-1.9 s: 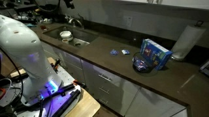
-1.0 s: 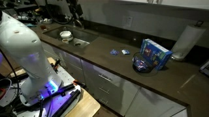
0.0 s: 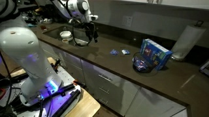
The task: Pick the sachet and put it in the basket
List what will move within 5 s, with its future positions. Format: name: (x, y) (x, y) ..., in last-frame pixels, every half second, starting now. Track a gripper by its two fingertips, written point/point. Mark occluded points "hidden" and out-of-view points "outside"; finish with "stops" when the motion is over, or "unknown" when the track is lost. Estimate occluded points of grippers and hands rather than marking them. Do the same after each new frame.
blue sachet: (114, 52) (114, 52) (114, 52) (114, 52) (114, 52) (114, 52) (115, 52) (116, 51) (119, 49) (118, 51) (119, 58)
gripper: (96, 42)/(91, 41) (103, 45)/(98, 43) (104, 43)/(99, 41) (110, 45)/(105, 43) (114, 51)/(110, 48) (113, 52)/(110, 50) (115, 52)/(112, 50) (116, 51)/(115, 50) (117, 47)/(117, 47) (122, 44)/(121, 44) (126, 46)/(125, 45)

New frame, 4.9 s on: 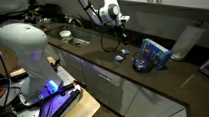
blue sachet: (119, 58) (119, 58) (119, 58) (121, 59) (121, 59) (121, 59) (121, 59) (121, 59) (122, 59) (122, 58) (124, 56)
gripper: (126, 45)/(126, 45) (119, 50)/(117, 48) (117, 56)/(114, 54) (119, 61)/(117, 58) (119, 56)/(118, 56) (120, 50)/(119, 49) (123, 55)/(121, 52) (122, 58)/(119, 53) (120, 60)/(118, 57) (121, 60)/(119, 58) (120, 56)/(120, 55)

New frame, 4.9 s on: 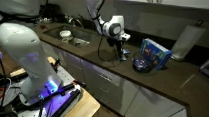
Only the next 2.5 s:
blue sachet: (122, 58) (128, 51) (133, 44) (135, 52) (137, 59) (137, 59)
gripper: (120, 57)/(120, 57) (123, 49)/(123, 48) (130, 42)/(130, 42) (140, 45)/(139, 45) (139, 47)/(138, 45) (127, 40)/(125, 36)

